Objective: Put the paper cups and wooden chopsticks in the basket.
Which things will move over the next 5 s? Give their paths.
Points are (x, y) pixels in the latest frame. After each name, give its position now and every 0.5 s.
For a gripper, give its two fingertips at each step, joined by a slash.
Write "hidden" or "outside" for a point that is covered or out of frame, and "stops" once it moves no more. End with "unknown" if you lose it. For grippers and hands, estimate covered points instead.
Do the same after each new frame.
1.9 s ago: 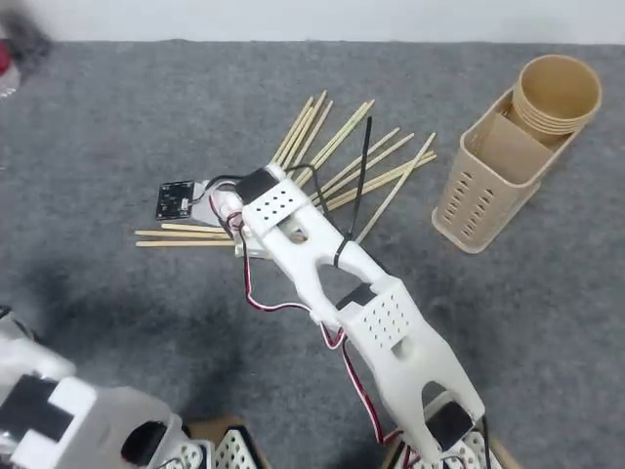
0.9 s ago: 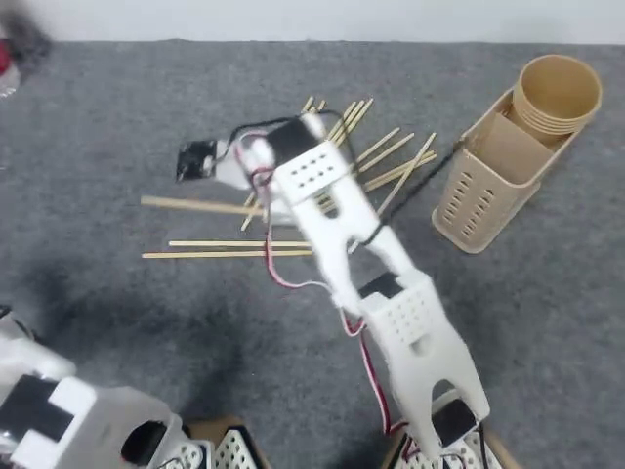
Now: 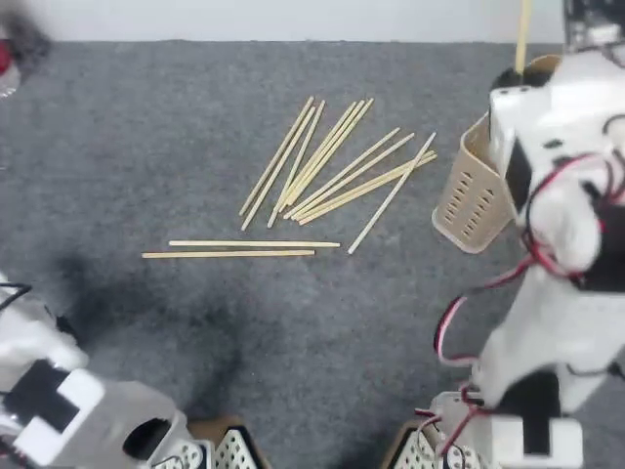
wooden chopstick: (517, 93) (518, 103) (520, 103) (524, 126) (528, 161) (528, 161) (528, 161) (528, 161) hidden hidden hidden
wooden chopstick: (254, 244) (254, 244) (254, 244) (254, 244) (254, 244) (254, 244) (254, 242) (253, 237) (347, 173) (482, 90) (515, 95)
wooden chopstick: (228, 254) (228, 254) (228, 254) (228, 254) (228, 254) (228, 254) (228, 251) (232, 242) (334, 168) (477, 77) (515, 80)
left gripper: (64, 330)/(55, 338) (103, 311)/(94, 318) (104, 317)/(96, 324) (106, 320)/(97, 327) (96, 326)/(87, 333) (79, 337)/(70, 344) stops
right gripper: (514, 68)/(524, 69) (510, 111)/(522, 112) (512, 124)/(522, 125) (513, 132)/(536, 133) (434, 161)/(468, 152) (296, 233)/(309, 203) (277, 252)/(280, 231) (275, 245)/(276, 236) (352, 171)/(358, 165) (468, 75)/(481, 73) (507, 87)/(522, 88)

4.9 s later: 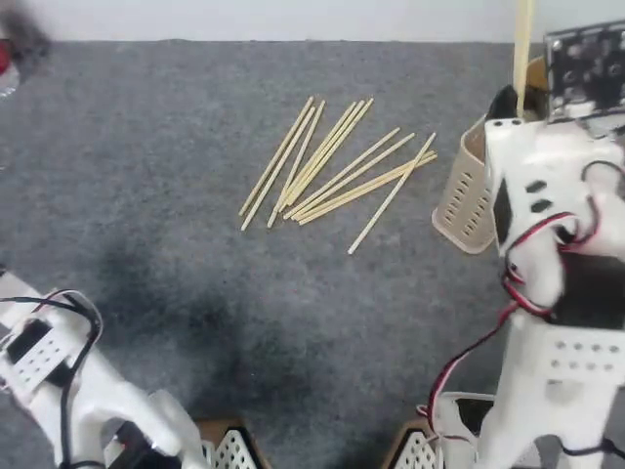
wooden chopstick: (520, 93) (496, 103) (501, 127) (495, 135) stops
wooden chopstick: (520, 78) (498, 88) (507, 130) (496, 133) stops
wooden chopstick: (368, 190) (368, 190) (368, 190) (368, 190) (368, 189) (367, 189) (366, 189) (350, 202) stops
wooden chopstick: (393, 193) (393, 193) (393, 193) (393, 193) (392, 193) (392, 192) (392, 191) (366, 196) (359, 199) hidden hidden
right gripper: (512, 85)/(526, 86) (490, 97)/(504, 98) (513, 110)/(567, 114) (439, 129)/(491, 123) (413, 147)/(460, 142) (387, 164)/(429, 161) (360, 182)/(398, 180) (354, 184)/(374, 180) (347, 190)/(366, 184) (341, 194)/(363, 187) (338, 197)/(360, 189)

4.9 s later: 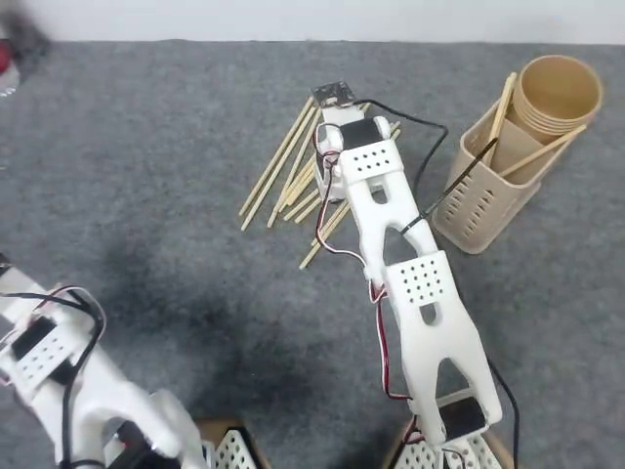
wooden chopstick: (317, 156) (303, 151) stops
wooden chopstick: (324, 152) (310, 151) stops
wooden chopstick: (331, 152) (314, 149) stops
wooden chopstick: (341, 171) (315, 164) stops
wooden chopstick: (349, 175) (321, 165) (280, 175) (238, 185) (225, 190) stops
wooden chopstick: (355, 188) (349, 182) (367, 141) (385, 101) (494, 88) (511, 78) (522, 112) (518, 137) (501, 134) stops
wooden chopstick: (346, 207) (353, 195) (369, 152) (386, 109) (492, 103) (437, 203) (398, 222) stops
wooden chopstick: hidden (355, 191) (369, 140) (383, 88) (496, 76) (514, 61) (527, 90) (526, 106) (502, 133) stops
right gripper: (336, 197)/(360, 189) (346, 195)/(357, 192) (364, 150)/(375, 148) (382, 106)/(393, 103) (486, 59)/(506, 59) (508, 31)/(522, 31) (520, 85)/(534, 87) (512, 134)/(527, 136) (445, 148)/(493, 143) (398, 223)/(428, 206) (388, 225)/(410, 213)

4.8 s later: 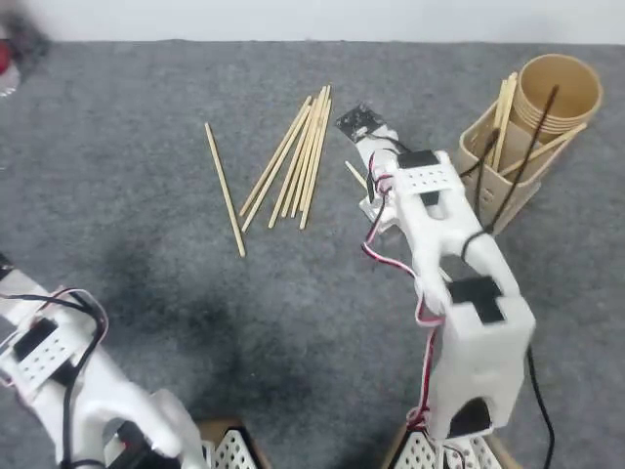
wooden chopstick: (398, 222) (396, 223) (395, 223) (398, 212) (419, 171) (469, 146) (518, 120) (506, 125) hidden hidden hidden
right gripper: (387, 226)/(415, 210) (390, 225)/(403, 217) (391, 224)/(399, 219) (395, 215)/(403, 210) (420, 177)/(428, 173) (470, 137)/(479, 135) (520, 96)/(531, 97) (523, 95)/(575, 98) (454, 106)/(509, 98) (448, 139)/(495, 127) (451, 155)/(487, 146)

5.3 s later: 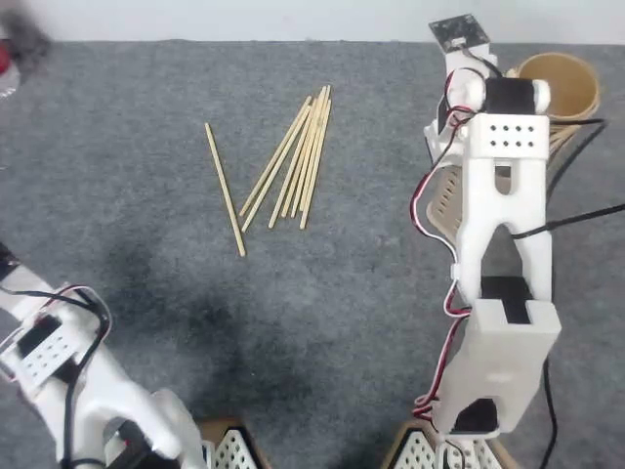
beige perforated basket: (501, 164) (447, 172) (439, 172) stops
stack of brown paper cups: (553, 99) (504, 105) (482, 106) (478, 108) stops
wooden chopstick: (522, 158) (472, 166) (453, 167) stops
wooden chopstick: (496, 129) (447, 135) (427, 138) (425, 141) stops
wooden chopstick: (225, 190) (225, 190) (225, 190) (225, 190) (225, 190) (225, 190) (223, 188) (235, 171) (302, 110) (365, 121) (386, 129)
left gripper: (89, 327)/(80, 334) (89, 327)/(80, 334) (89, 327)/(80, 334) (151, 248)/(137, 253) (206, 203)/(181, 207) (233, 188)/(201, 193) (231, 181)/(210, 184) (236, 162)/(230, 162) (305, 109)/(298, 108) (369, 123)/(360, 121) (399, 119)/(384, 112)
right gripper: (451, 162)/(481, 154) (397, 163)/(430, 151) (383, 156)/(424, 140) (501, 124)/(524, 119) (555, 182)/(566, 185) (528, 242)/(537, 247) (509, 251)/(518, 256) stops

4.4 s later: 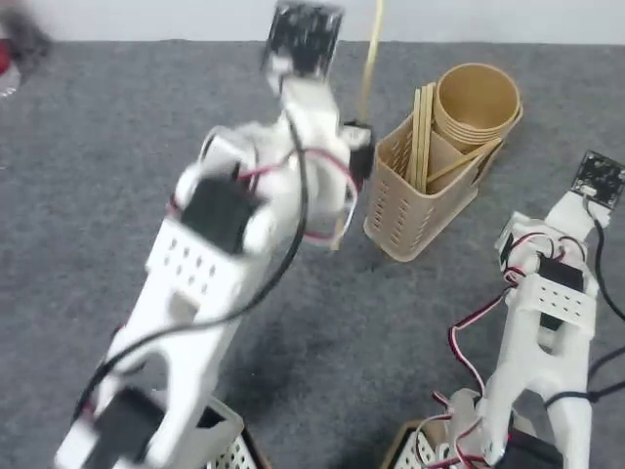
wooden chopstick: hidden hidden hidden (277, 168) (277, 168) (277, 168) (277, 168) (275, 168) (274, 141) (316, 94) (387, 88)
wooden chopstick: (360, 119) (382, 128) (404, 136) (421, 143) stops
left gripper: (363, 124)/(355, 122) (393, 120)/(380, 114) (423, 115)/(404, 106) (435, 115)/(411, 104) (376, 134)/(350, 124) (317, 152)/(290, 145) (281, 165)/(257, 159) (278, 168)/(266, 163) (276, 144)/(270, 140) (319, 98)/(312, 94) (392, 89)/(383, 85)
right gripper: (509, 255)/(518, 260) (507, 256)/(516, 261) (506, 256)/(515, 261) (505, 257)/(514, 262) (504, 258)/(513, 263) (503, 259)/(512, 263) (502, 259)/(511, 263) (501, 258)/(510, 262) (500, 257)/(509, 262) (509, 259)/(518, 265) (521, 262)/(530, 268)

